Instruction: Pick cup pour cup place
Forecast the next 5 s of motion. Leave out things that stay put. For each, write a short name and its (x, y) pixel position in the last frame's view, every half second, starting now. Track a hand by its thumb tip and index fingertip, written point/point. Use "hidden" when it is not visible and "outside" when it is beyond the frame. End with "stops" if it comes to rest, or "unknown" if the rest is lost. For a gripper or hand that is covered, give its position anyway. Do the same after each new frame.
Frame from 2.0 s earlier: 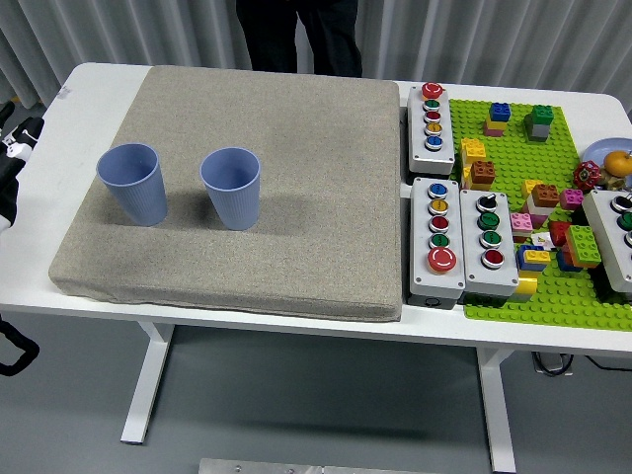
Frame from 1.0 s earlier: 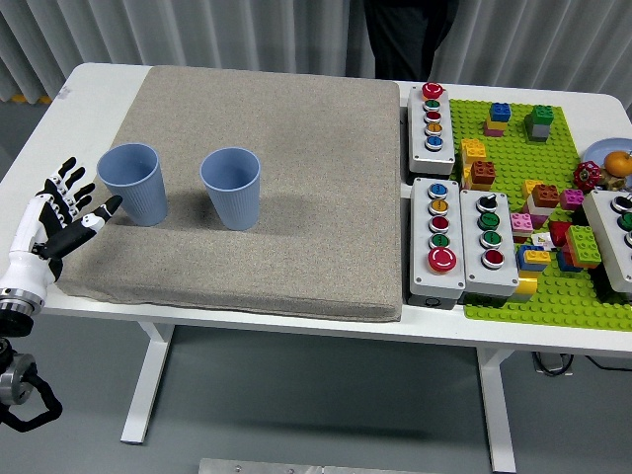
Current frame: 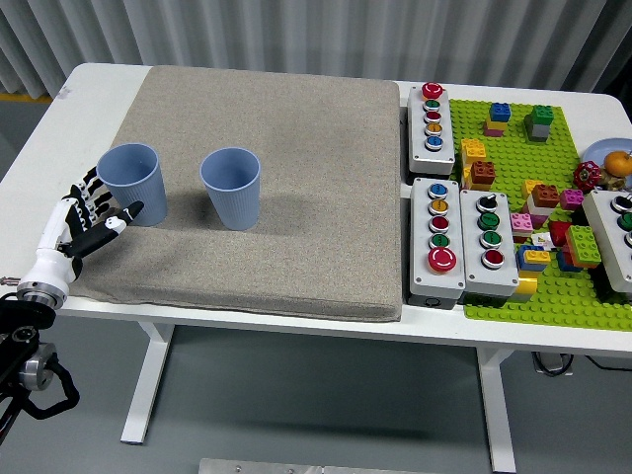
blue plastic cup: (133, 184) (133, 184) (133, 184) (134, 184) (136, 183) (135, 183) (134, 183) (136, 185) (136, 162) (152, 127) (166, 122)
white and black robot hand: (140, 204)/(96, 170) (146, 201)/(103, 166) (156, 197)/(111, 163) (163, 192)/(118, 159) (166, 187)/(123, 157) (167, 184)/(127, 156) (165, 184)/(129, 157) (166, 186)/(131, 159) (169, 167)/(132, 136) (184, 150)/(152, 99) (193, 155)/(172, 90)

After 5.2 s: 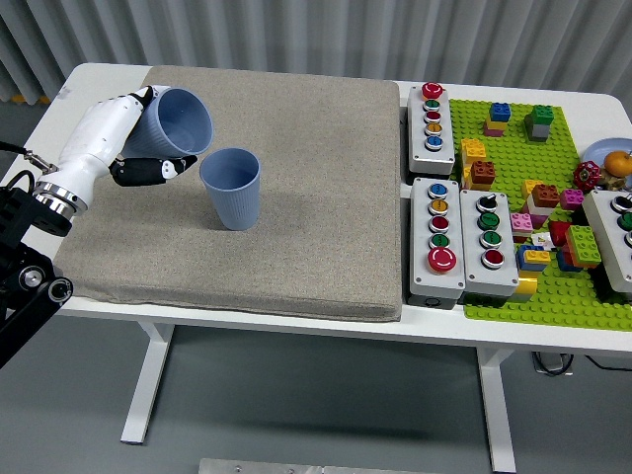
blue plastic cup: (170, 123) (177, 131) (181, 135) (183, 137) (180, 134) (180, 128) (180, 126) (179, 125) (172, 112) (158, 100) (124, 116)
white and black robot hand: (195, 159)/(179, 90) (197, 166)/(189, 97) (199, 169)/(196, 103) (199, 169)/(199, 103) (195, 165)/(197, 99) (193, 158)/(199, 93) (192, 156)/(200, 91) (191, 155)/(200, 89) (188, 144)/(189, 75) (187, 133)/(165, 63) (160, 125)/(122, 80)

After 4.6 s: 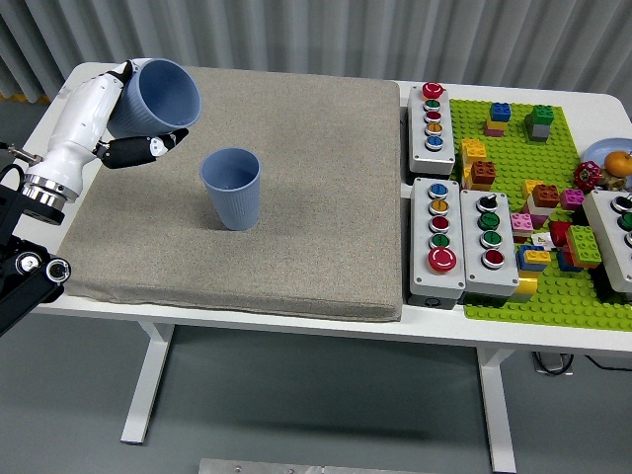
blue plastic cup: (155, 99) (116, 120) (124, 149) (129, 169) (129, 179) (133, 182) (137, 185) (140, 188) stops
white and black robot hand: (187, 131)/(160, 61) (153, 124)/(112, 84) (160, 146)/(118, 115) (163, 164)/(122, 135) (162, 176)/(122, 147) (162, 174)/(118, 145) (166, 179)/(121, 147) (172, 185)/(127, 149) (166, 185)/(118, 147) (138, 166)/(91, 132) (36, 84)/(22, 65)

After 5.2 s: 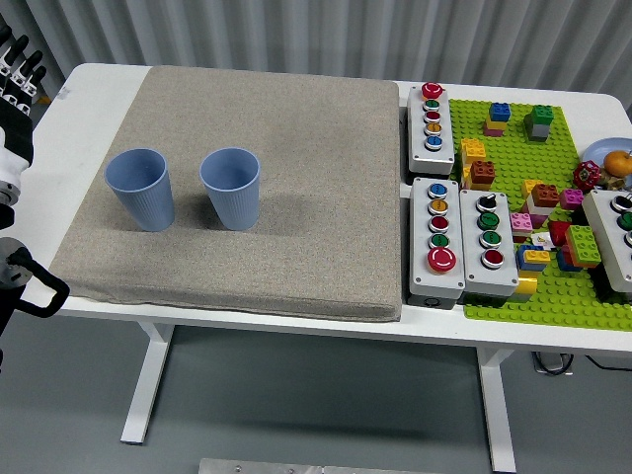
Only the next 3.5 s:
white and black robot hand: (0, 64)/(8, 31) (12, 87)/(0, 61) (8, 89)/(0, 64) outside outside outside (2, 55)/(0, 38) (10, 70)/(0, 47)

